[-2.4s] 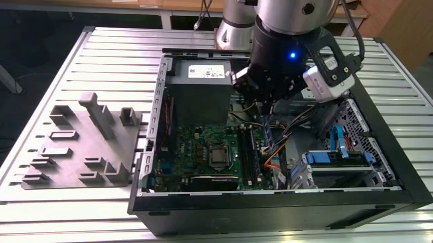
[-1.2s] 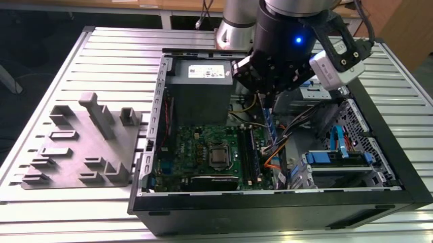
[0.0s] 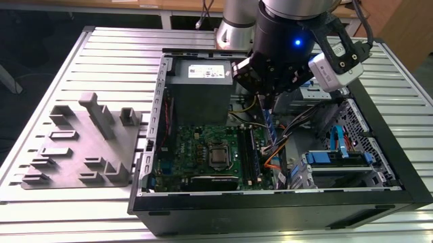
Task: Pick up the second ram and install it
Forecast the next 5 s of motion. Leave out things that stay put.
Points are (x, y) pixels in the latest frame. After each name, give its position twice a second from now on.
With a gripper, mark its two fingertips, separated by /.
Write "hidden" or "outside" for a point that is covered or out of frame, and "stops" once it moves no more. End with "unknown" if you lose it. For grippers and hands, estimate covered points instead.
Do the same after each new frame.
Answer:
blue RAM stick: (269, 124) (269, 125) (268, 126) (268, 128) (267, 129) (267, 130) (267, 131) (267, 132) stops
gripper: (267, 109)/(267, 109) (266, 110)/(266, 110) (266, 111)/(266, 111) (266, 112)/(266, 112) (265, 113)/(265, 113) (265, 114)/(265, 114) (265, 115)/(265, 115) (264, 116)/(264, 116) stops

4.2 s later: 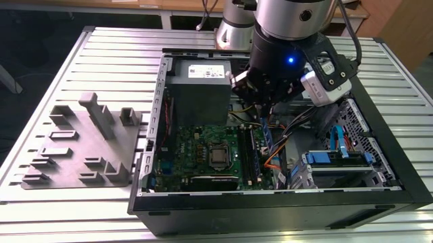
blue RAM stick: (267, 133) (266, 134) (266, 135) (266, 136) (265, 137) (265, 138) (265, 138) (264, 139) stops
gripper: (264, 117)/(264, 117) (264, 118)/(264, 118) (263, 119)/(263, 119) (263, 120)/(263, 120) (263, 121)/(263, 121) (263, 122)/(263, 122) (262, 123)/(262, 123) (262, 124)/(262, 124) stops

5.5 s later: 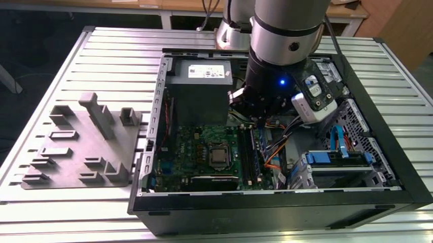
blue RAM stick: (262, 143) (261, 144) (260, 146) (260, 147) (259, 148) (259, 149) stops
gripper: (261, 128)/(261, 128) (260, 129)/(260, 129) (260, 131)/(260, 131) (259, 132)/(259, 132) (259, 133)/(259, 133) (258, 134)/(258, 134) stops

